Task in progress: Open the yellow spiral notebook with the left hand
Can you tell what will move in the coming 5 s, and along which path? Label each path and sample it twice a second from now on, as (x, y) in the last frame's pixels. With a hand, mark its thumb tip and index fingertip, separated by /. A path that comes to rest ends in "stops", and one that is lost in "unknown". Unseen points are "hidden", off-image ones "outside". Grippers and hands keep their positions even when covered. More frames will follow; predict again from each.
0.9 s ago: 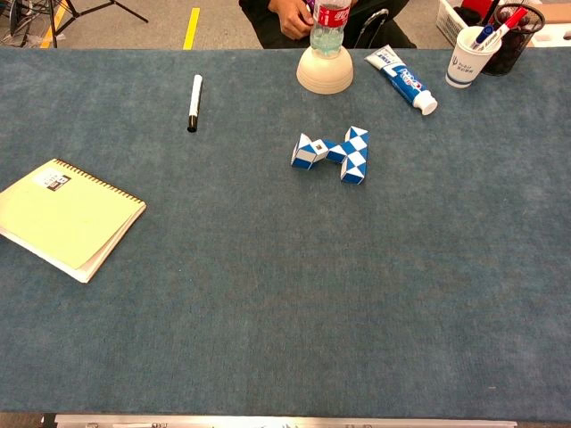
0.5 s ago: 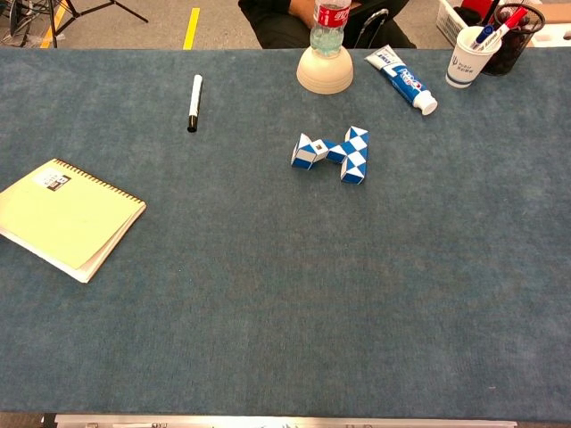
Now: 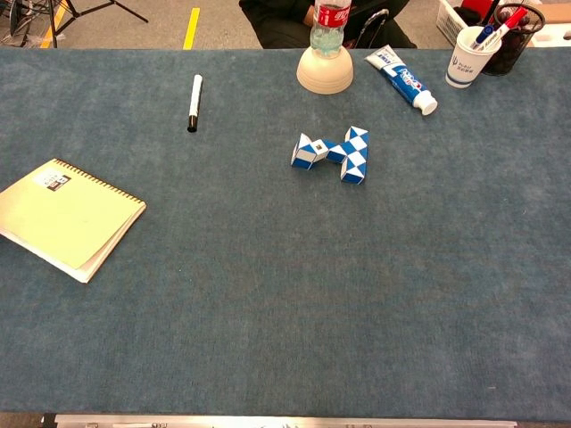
yellow spiral notebook: (66, 218) (66, 218) (66, 218) (66, 218) (85, 225) (113, 242) stops
left robot hand: outside outside (16, 190)/(19, 173) (26, 188)/(25, 172) (54, 187)/(55, 170) (103, 185)/(111, 167) (67, 203)/(100, 141) (47, 242)/(94, 187) (41, 268)/(95, 218) (54, 275)/(105, 224) (62, 278)/(113, 227)

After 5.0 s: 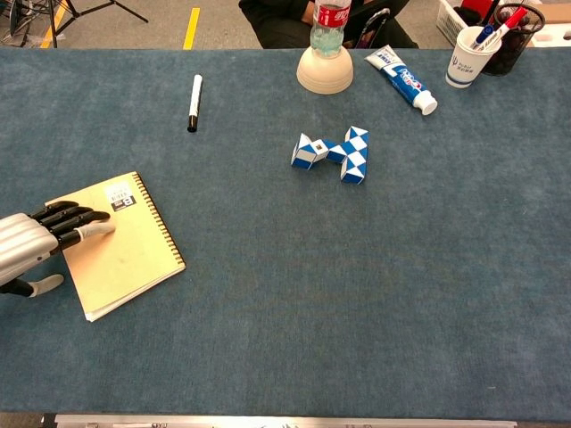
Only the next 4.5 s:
yellow spiral notebook: (113, 242) (125, 236) (141, 226) (141, 221) (103, 220) (71, 228) (86, 223) (117, 217) (133, 223) (133, 223)
left robot hand: (62, 278)/(113, 227) (85, 271)/(135, 221) (98, 252)/(142, 216) (96, 232)/(131, 219) (53, 212)/(83, 208) (57, 200)/(77, 207) (115, 196)/(133, 205) (168, 218)/(209, 210) (170, 229)/(227, 199) (0, 165)/(21, 110)

